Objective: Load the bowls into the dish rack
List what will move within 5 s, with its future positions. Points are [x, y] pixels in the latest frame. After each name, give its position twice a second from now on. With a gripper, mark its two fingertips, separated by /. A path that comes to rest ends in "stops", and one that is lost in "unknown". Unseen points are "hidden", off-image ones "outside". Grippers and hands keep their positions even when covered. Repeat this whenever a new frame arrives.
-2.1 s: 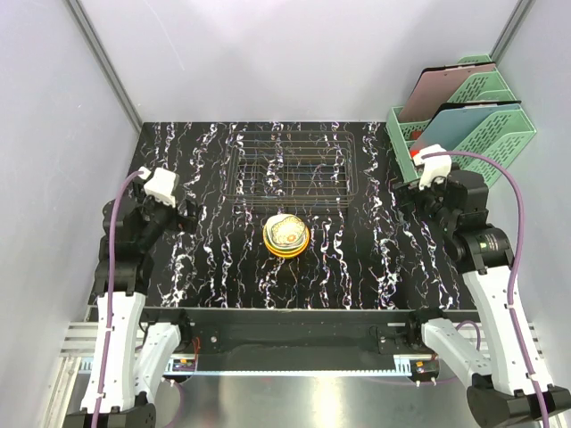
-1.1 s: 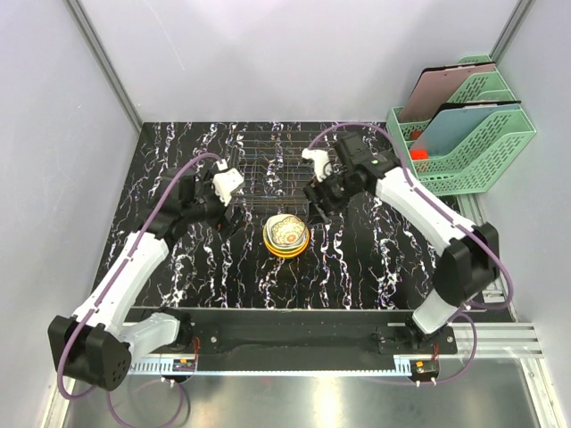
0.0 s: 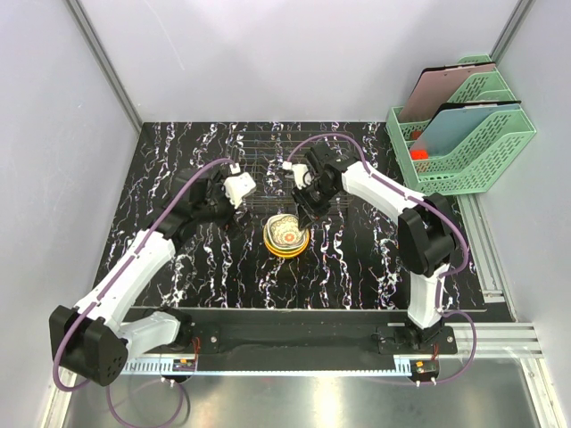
small floral patterned bowl: [286, 232] [293, 228] [294, 208] [296, 206] [300, 197] [299, 194] [296, 193] [293, 196] [286, 193] [285, 193] [291, 200]
robot's left gripper: [235, 197]/[253, 223] [239, 199]/[256, 224] [254, 184]/[272, 207] [266, 181]/[284, 199] [274, 188]/[286, 197] [280, 186]/[290, 192] [286, 189]/[286, 189] [288, 191]/[288, 192] [274, 183]/[274, 184] [279, 185]/[279, 185] [288, 190]/[288, 190]
robot's right gripper: [302, 230]/[304, 228] [308, 224]/[308, 224] [309, 202]/[309, 202] [310, 198]/[310, 198] [314, 190]/[314, 190] [314, 187]/[314, 187] [310, 187]/[310, 187] [299, 189]/[317, 176] [303, 189]/[322, 176] [298, 190]/[308, 189] [296, 191]/[302, 194]

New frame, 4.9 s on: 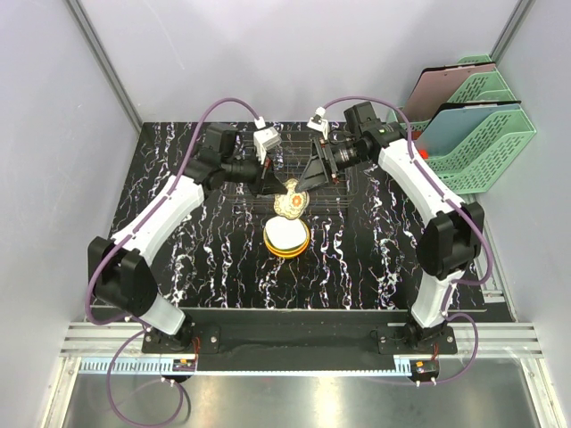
small floral patterned bowl: [291, 199] [293, 201] [291, 197] [292, 199] [293, 201] [293, 201] [294, 199] [296, 190] [309, 163] [335, 158] [330, 161]
robot's left gripper: [287, 189]/[287, 189] [289, 190]/[289, 190] [286, 185]/[286, 185] [287, 187]/[287, 187] [287, 188]/[288, 188] [287, 186]/[288, 189] [283, 178]/[293, 192] [249, 156]/[263, 169] [237, 166]/[252, 178] [228, 182]/[243, 194] [222, 187]/[236, 199]
robot's right gripper: [296, 191]/[302, 193] [295, 193]/[301, 197] [296, 197]/[302, 201] [295, 196]/[300, 201] [295, 195]/[298, 199] [295, 195]/[298, 199] [296, 197]/[298, 200] [295, 189]/[301, 192] [308, 158]/[317, 158] [328, 155]/[341, 150] [319, 165]/[330, 155]

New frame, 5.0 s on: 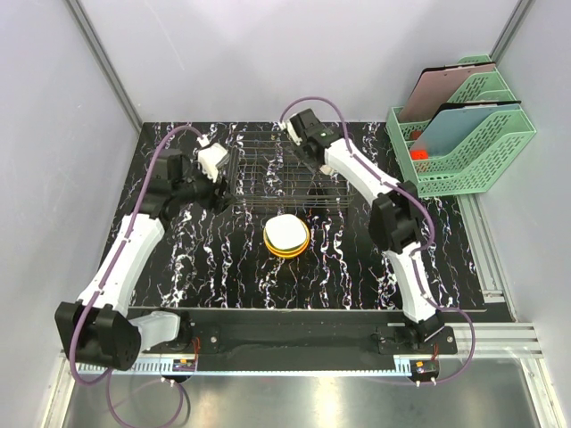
robot's left gripper: [222, 186]/[236, 199] [220, 192]/[235, 205] [220, 196]/[234, 209] [221, 196]/[236, 210] [221, 195]/[237, 211] [244, 206]/[257, 224] [266, 209]/[277, 224] [270, 216]/[277, 226] [272, 220]/[277, 226] [274, 223]/[275, 225] [276, 221]/[276, 221]
robot's right gripper: [318, 165]/[329, 155] [327, 159]/[337, 149] [329, 163]/[338, 151] [326, 174]/[340, 153] [319, 175]/[334, 154] [308, 172]/[329, 151] [333, 161]/[358, 141] [340, 168]/[366, 148] stops

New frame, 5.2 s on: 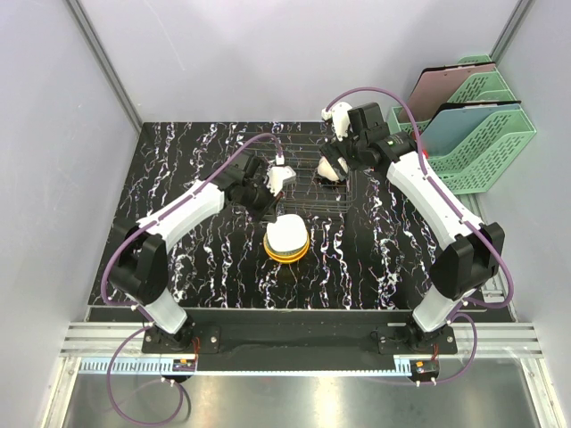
square green bowl with white inside: [286, 233] [289, 223] [288, 204] [289, 200] [289, 199] [291, 198] [291, 196] [292, 196] [292, 196] [293, 191] [305, 166]
robot's left gripper: [276, 220]/[276, 220] [277, 210]/[277, 210] [276, 189]/[276, 189] [277, 187]/[277, 187] [277, 186]/[277, 186] [278, 184]/[278, 184] [278, 183]/[278, 183] [279, 182]/[279, 182] [280, 182]/[280, 182] [274, 173]/[287, 190] [230, 164]/[252, 181]
robot's right gripper: [338, 169]/[364, 150] [319, 185]/[342, 170] [301, 201]/[314, 195] [299, 200]/[306, 201] [299, 196]/[302, 200] [298, 197]/[300, 203] [298, 193]/[298, 200] [298, 195]/[298, 200] [299, 194]/[298, 200] [298, 192]/[298, 196] [306, 166]/[316, 163]

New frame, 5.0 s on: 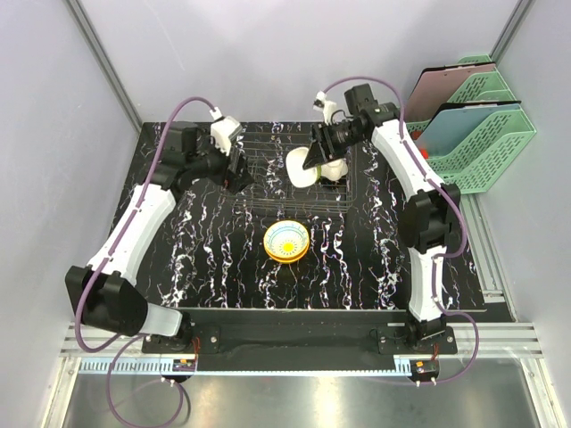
square green bowl with white inside: [303, 167] [320, 156] [311, 154] hidden hidden [307, 164] hidden [300, 173] [302, 184] stops
wire dish rack: [291, 172] [291, 172] [291, 172] [291, 172] [291, 171] [292, 173] [294, 181] [294, 187] stops
robot's left gripper: [232, 162]/[254, 180] [218, 177]/[240, 193] [213, 185]/[235, 200] [211, 184]/[233, 199] [210, 184]/[233, 198] [210, 184]/[232, 199] [210, 184]/[232, 198] [211, 184]/[233, 198] [215, 181]/[237, 192] [217, 176]/[238, 186] [216, 169]/[237, 179]
robot's right gripper: [304, 168]/[314, 166] [316, 159]/[329, 150] [302, 158]/[312, 143] [306, 167]/[311, 151] [303, 166]/[307, 152] [303, 171]/[310, 147] [306, 185]/[312, 159] [295, 182]/[303, 155] [298, 197]/[305, 171] [298, 182]/[307, 156] [305, 159]/[321, 134]

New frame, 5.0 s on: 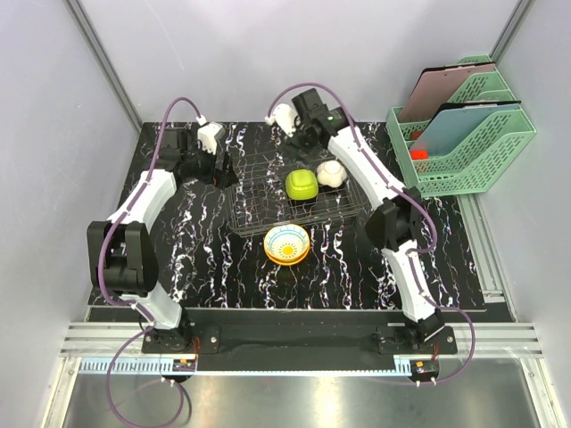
robot's left gripper: [216, 169]/[237, 179] [215, 169]/[237, 179] [215, 169]/[237, 179] [215, 169]/[237, 179] [215, 167]/[237, 178] [214, 167]/[236, 178] [212, 164]/[234, 175] [196, 158]/[222, 168] [195, 174]/[220, 184] [185, 178]/[212, 186] [187, 183]/[214, 191]
robot's right gripper: [303, 163]/[317, 138] [311, 147]/[331, 125] [310, 148]/[329, 125] [309, 147]/[329, 126] [309, 147]/[330, 126] [309, 146]/[330, 125] [310, 144]/[332, 124] [325, 134]/[349, 117] [332, 132]/[357, 117] [343, 130]/[370, 118] [341, 149]/[366, 137]

